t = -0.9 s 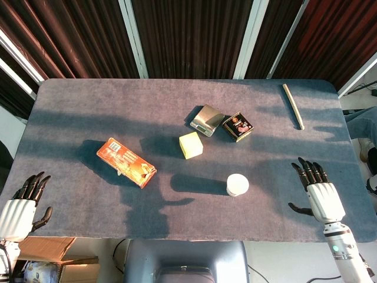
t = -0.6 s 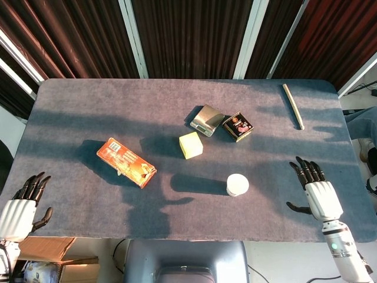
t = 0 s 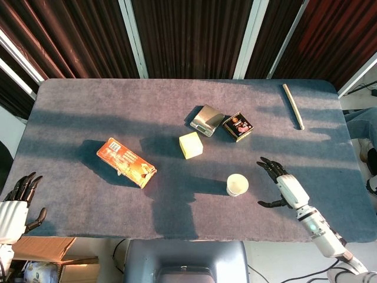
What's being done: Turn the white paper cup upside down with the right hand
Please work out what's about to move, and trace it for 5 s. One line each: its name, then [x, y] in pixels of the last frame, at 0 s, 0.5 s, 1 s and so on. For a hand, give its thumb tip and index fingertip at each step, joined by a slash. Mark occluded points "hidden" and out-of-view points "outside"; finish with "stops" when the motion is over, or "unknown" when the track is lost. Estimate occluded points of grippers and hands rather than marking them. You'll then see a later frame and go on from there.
white paper cup: [237, 185] [237, 185] [237, 185] [240, 185] [245, 186] [247, 186] [249, 186] [250, 186] [250, 183] [257, 175] [255, 174]
right robot hand: [258, 202]/[257, 162] [242, 199]/[240, 160] [238, 198]/[241, 173] [242, 196]/[247, 176] [251, 195]/[244, 174] [253, 195]/[244, 170] [258, 193]/[250, 166] [260, 191]/[255, 171] [262, 186]/[256, 167] [272, 171]/[258, 162] [269, 169]/[251, 159]

